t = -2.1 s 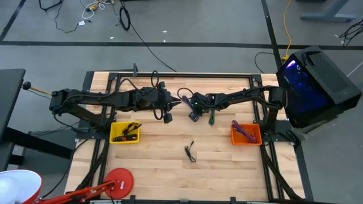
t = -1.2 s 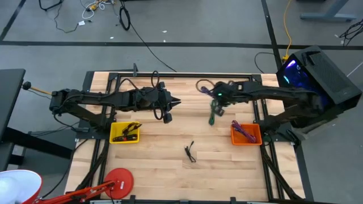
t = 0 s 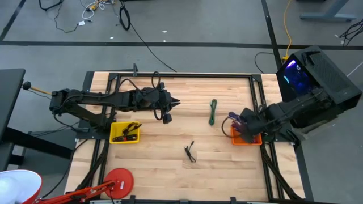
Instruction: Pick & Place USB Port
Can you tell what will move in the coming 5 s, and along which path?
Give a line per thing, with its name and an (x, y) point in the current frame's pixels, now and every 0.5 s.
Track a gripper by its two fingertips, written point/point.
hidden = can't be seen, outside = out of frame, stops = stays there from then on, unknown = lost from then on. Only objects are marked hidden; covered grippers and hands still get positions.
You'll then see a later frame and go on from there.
purple coiled cable: (239, 119) (244, 121) (246, 123) (245, 124) (245, 126) (244, 127) stops
robot's right gripper: (248, 125)/(248, 125) (252, 129)/(252, 129) (252, 129)/(252, 129) (252, 130)/(252, 130) (252, 132)/(252, 132) (250, 133)/(252, 132) (248, 134)/(252, 130) (248, 133)/(252, 129) (248, 134)/(252, 130) (246, 131)/(249, 127) (235, 118)/(239, 114)

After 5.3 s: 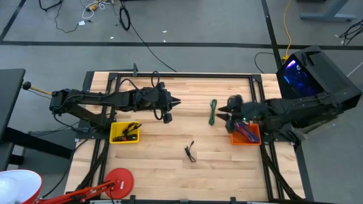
robot's right gripper: (217, 114)/(219, 110) (206, 110)/(209, 106) (208, 111)/(210, 106) (212, 114)/(211, 109) (213, 122)/(211, 118) (215, 126)/(213, 122) (213, 126)/(210, 122) (211, 125)/(211, 125) (210, 120)/(210, 120) (214, 122)/(214, 121) (213, 127)/(212, 120)

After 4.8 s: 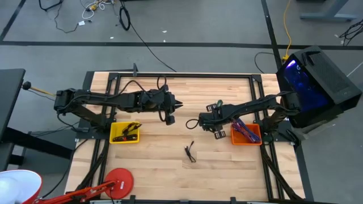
green coiled cable: (217, 112) (217, 112) (218, 113) hidden hidden hidden (240, 98) (243, 108) (246, 115) (249, 121) (250, 126)
robot's right gripper: (213, 126)/(211, 120) (213, 127)/(212, 120) (214, 125)/(213, 120) (214, 121)/(214, 120) (202, 111)/(202, 111) (211, 95)/(211, 95) (232, 91)/(232, 91) (236, 103)/(236, 103) (242, 111)/(242, 111) (244, 115)/(244, 115) (245, 118)/(245, 118)

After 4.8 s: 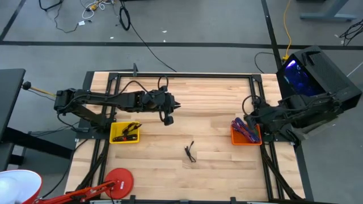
robot's right gripper: (244, 118)/(244, 118) (243, 120)/(243, 120) (243, 123)/(244, 122) (241, 123)/(244, 120) (235, 119)/(236, 115) (215, 144)/(215, 140) (206, 154)/(206, 150) (199, 158)/(199, 154) (197, 166)/(197, 161) (195, 164)/(195, 159) (195, 163)/(195, 159)

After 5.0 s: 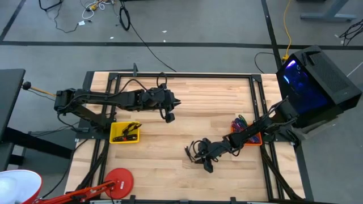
black USB cable: (190, 152) (190, 154) (189, 153) (187, 139) (200, 101) (195, 97) (196, 98) (194, 99) (194, 99) (184, 95) (159, 102)
robot's left gripper: (180, 101)/(181, 103) (181, 101)/(181, 103) (181, 101)/(181, 103) (181, 101)/(181, 102) (187, 103)/(187, 105) (189, 102)/(189, 104) (192, 98)/(193, 105) (192, 94)/(194, 99) (193, 97)/(193, 97) (187, 90)/(188, 91) (161, 99)/(161, 100)
robot's right gripper: (195, 163)/(195, 159) (192, 167)/(192, 162) (191, 162)/(191, 162) (189, 151)/(189, 151) (199, 113)/(199, 113) (194, 108)/(194, 108) (192, 108)/(192, 108) (191, 110)/(191, 110) (189, 110)/(189, 110) (191, 110)/(192, 108) (206, 104)/(208, 101)

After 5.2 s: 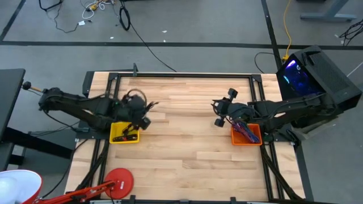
black USB cable: (147, 109) (135, 121) (129, 129) (128, 134) stops
robot's left gripper: (150, 107)/(150, 108) (125, 119)/(126, 120) (119, 127)/(120, 128) (120, 131)/(121, 132) (119, 127)/(119, 127) (117, 125)/(121, 130) (135, 108)/(140, 114) (127, 90)/(133, 95) (123, 88)/(130, 91) (129, 100)/(134, 104) (132, 106)/(136, 110)
robot's right gripper: (211, 104)/(212, 101) (215, 102)/(217, 99) (215, 102)/(217, 99) (215, 103)/(216, 100) (214, 103)/(216, 100) (214, 103)/(216, 100) (209, 112)/(209, 109) (208, 112)/(208, 109) (216, 112)/(216, 109) (216, 107)/(217, 104) (216, 107)/(217, 105)

